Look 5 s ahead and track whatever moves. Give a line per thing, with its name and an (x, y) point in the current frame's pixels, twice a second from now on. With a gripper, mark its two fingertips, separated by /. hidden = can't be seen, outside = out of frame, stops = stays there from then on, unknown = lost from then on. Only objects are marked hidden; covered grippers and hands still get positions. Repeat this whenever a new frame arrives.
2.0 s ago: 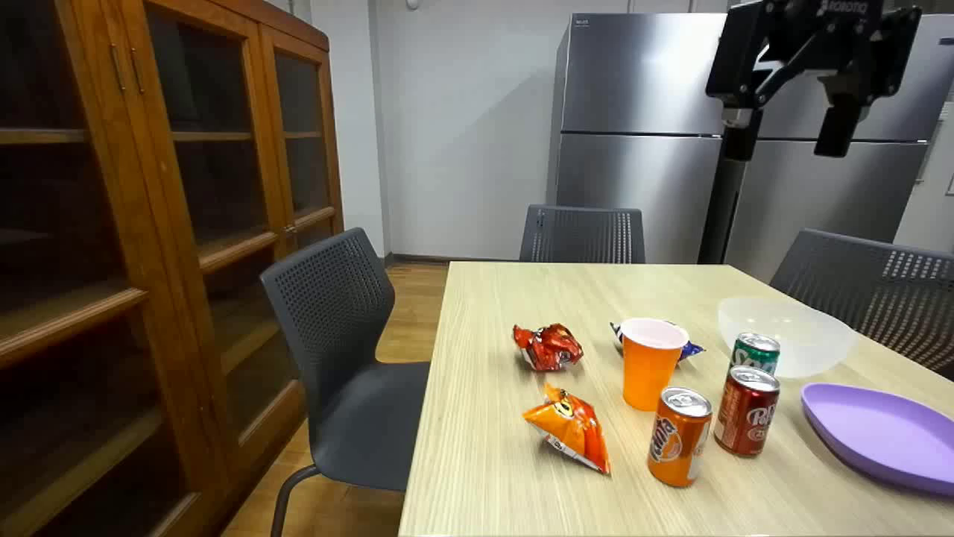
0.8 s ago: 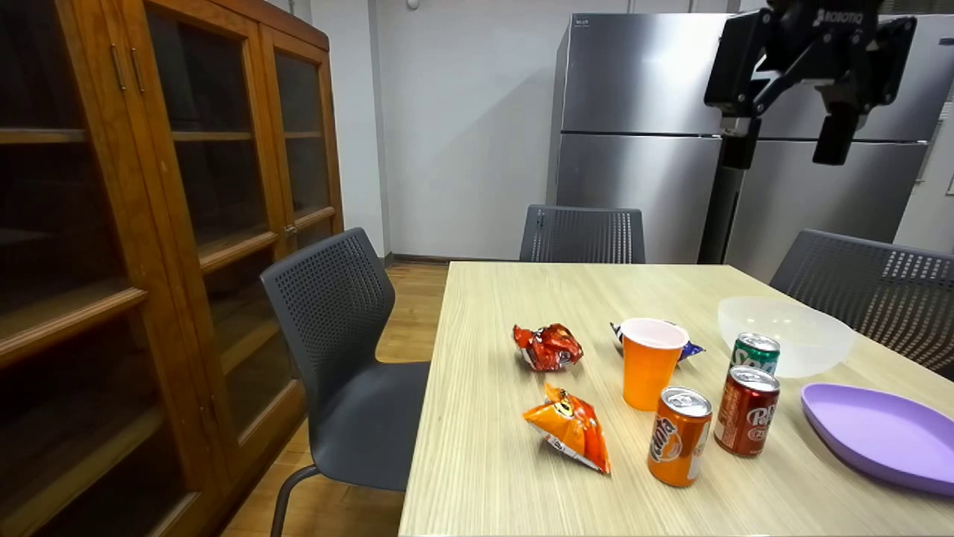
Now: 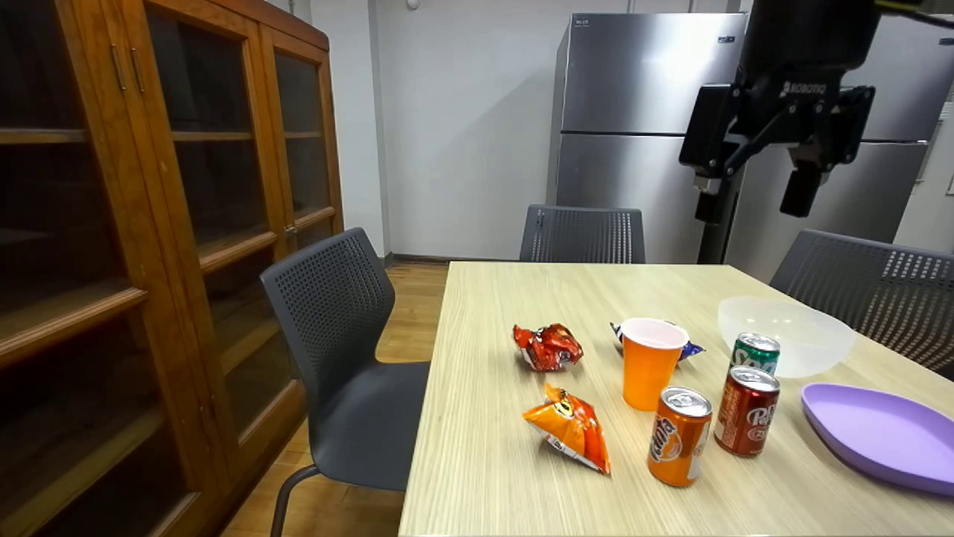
orange Fanta can: (678, 437) (678, 437) (678, 437) (678, 437) (678, 437) (678, 437) (678, 437) (678, 437) (678, 437) (677, 436) (669, 415)
gripper: (786, 212)/(712, 222) (783, 263)/(710, 273) (768, 288)/(697, 298) (741, 315)/(673, 325) (728, 352)/(662, 363) (732, 383)/(667, 393) (736, 399)/(671, 408) (728, 402)/(666, 412) (720, 409)/(659, 420) (702, 419)/(662, 427) (691, 403)/(651, 411)

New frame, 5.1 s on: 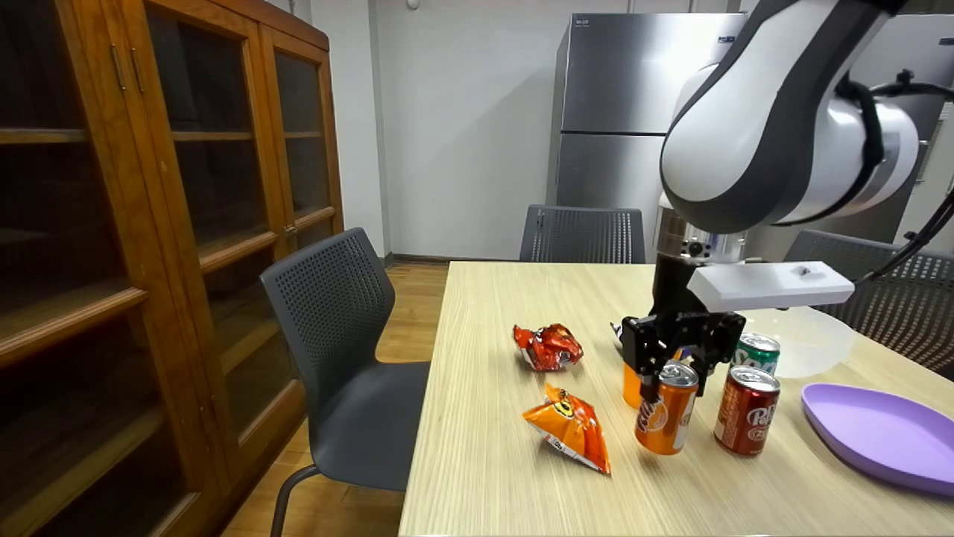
orange Fanta can: (666, 409) (671, 354) (704, 298) (785, 286) (884, 298) (941, 333) (952, 356) (943, 368) (929, 377) (916, 386) (909, 394)
gripper: (689, 392)/(650, 400) (695, 337)/(654, 344) (731, 284)/(687, 288) (815, 271)/(767, 271) (925, 286)/(867, 281) outside/(941, 311) outside outside/(946, 352) outside/(919, 362) outside/(896, 371) (944, 386)/(888, 378)

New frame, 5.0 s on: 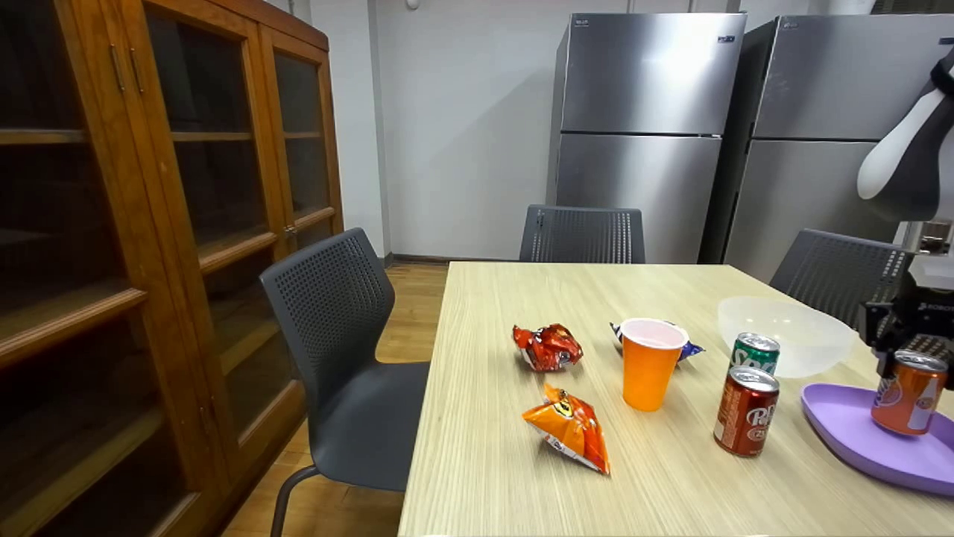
gripper: (944, 386)/(888, 378) (953, 384)/(879, 373) outside/(876, 341) outside/(868, 317) (894, 312)/(813, 300) (836, 310)/(761, 299) (815, 318)/(743, 307) (801, 333)/(733, 323) (791, 350)/(725, 340) (781, 358)/(720, 348) (768, 362)/(726, 355)

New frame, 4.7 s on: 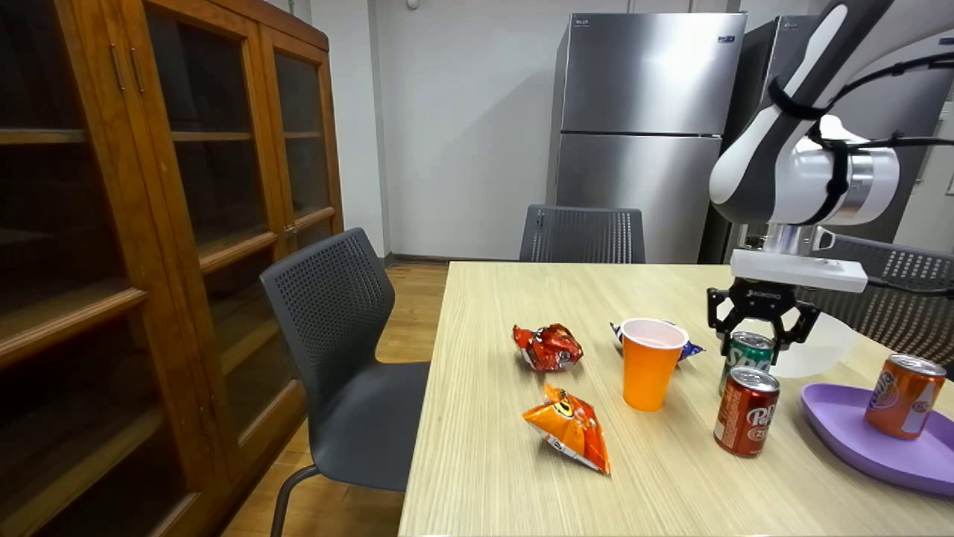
green Sprite can: (745, 367) (741, 363) (751, 362) (785, 363) (818, 365) (877, 379) (933, 395) (944, 402) (952, 407) (951, 411) (942, 416)
gripper: (770, 362)/(725, 355) (766, 361)/(725, 354) (763, 347)/(721, 340) (781, 342)/(737, 335) (837, 352)/(785, 342) (918, 375)/(854, 359) outside/(913, 372) outside/(936, 378) outside/(936, 384) outside/(929, 388) outside/(918, 397)

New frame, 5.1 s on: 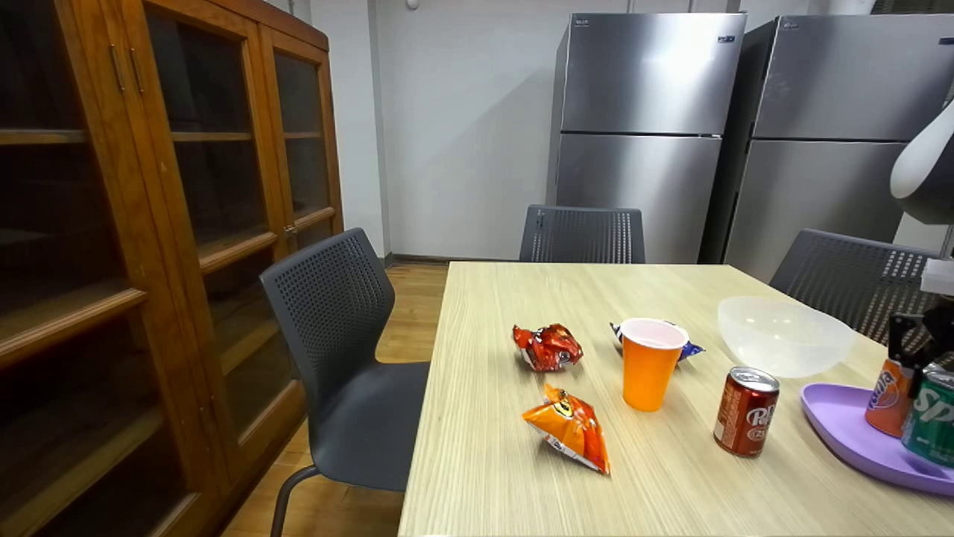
gripper: outside/(916, 398) outside/(909, 404) outside/(902, 401) outside/(892, 384) outside/(887, 356) (944, 355)/(848, 331) (856, 341)/(771, 324) (804, 346)/(725, 334) (801, 363)/(724, 354) (794, 378)/(720, 369) (785, 386)/(713, 378)

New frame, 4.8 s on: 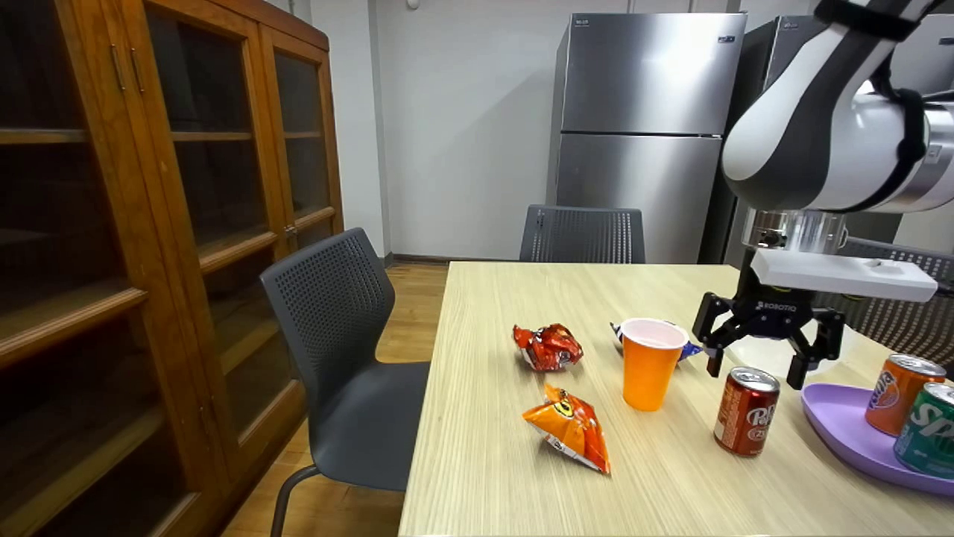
dark red Dr Pepper can: (745, 412) (744, 411) (744, 408) (755, 394) (771, 380) (814, 368) (847, 368) (864, 368) (865, 367) (860, 373) (859, 382)
gripper: (789, 384)/(716, 376) (781, 390)/(712, 383) (767, 396)/(721, 391) (768, 387)/(722, 383) (797, 367)/(749, 360) (845, 355)/(793, 347) (881, 358)/(826, 348) (897, 357)/(841, 346) (898, 357)/(842, 346) (893, 364)/(837, 353) (891, 373)/(836, 363)

